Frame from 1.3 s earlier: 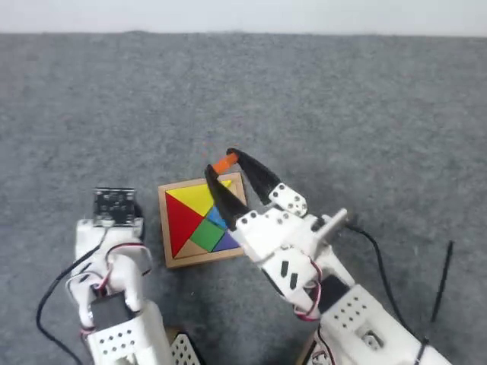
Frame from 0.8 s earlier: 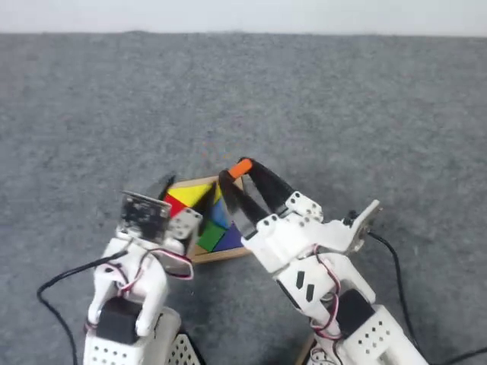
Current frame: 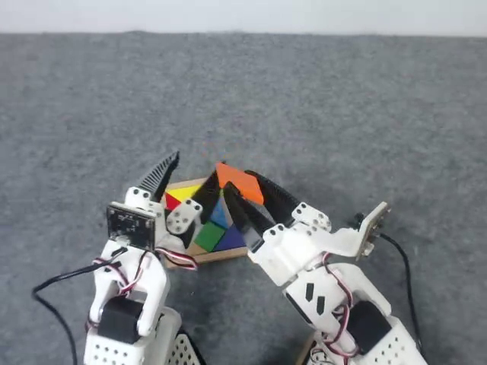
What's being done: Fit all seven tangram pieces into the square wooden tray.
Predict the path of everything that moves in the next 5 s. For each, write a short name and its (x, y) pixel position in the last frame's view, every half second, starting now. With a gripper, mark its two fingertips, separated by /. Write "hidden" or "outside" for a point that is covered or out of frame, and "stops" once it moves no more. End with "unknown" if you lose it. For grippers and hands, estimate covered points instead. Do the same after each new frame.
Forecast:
orange parallelogram tangram piece: (240, 183) (226, 197) (223, 192) (232, 174) hidden hidden hidden hidden hidden hidden (232, 208)
left gripper: (179, 151)/(223, 162) (174, 149)/(221, 158) (162, 157)/(206, 164) (96, 186)/(136, 179) (99, 195)/(138, 189) (99, 197)/(138, 190) (100, 198)/(139, 191) (100, 198)/(139, 191) (100, 198)/(139, 191) (101, 198)/(139, 191) (114, 202)/(140, 197)
right gripper: (228, 183)/(246, 171) (212, 200)/(231, 183) (211, 196)/(231, 181) (221, 175)/(240, 170) (224, 195)/(243, 189) (225, 203)/(244, 198) (225, 208)/(244, 203) (224, 209)/(243, 204) (223, 210)/(242, 204) (225, 209)/(245, 202) (231, 208)/(246, 202)

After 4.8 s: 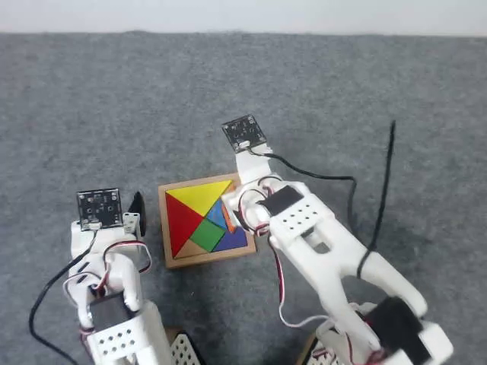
orange parallelogram tangram piece: (232, 208) (231, 208) (228, 193) (227, 192) (227, 193) (229, 198) (230, 204) stops
left gripper: (101, 198)/(139, 191) (132, 208)/(142, 206) (129, 208)/(137, 208) stops
right gripper: (231, 204)/(250, 197) (231, 215)/(240, 211) (229, 209)/(236, 206) (231, 195)/(237, 192) (223, 185)/(229, 182) (227, 188)/(233, 185) (231, 190)/(237, 187) (228, 199)/(234, 196) (233, 193)/(239, 190) (229, 197)/(235, 194) (256, 198)/(262, 196)

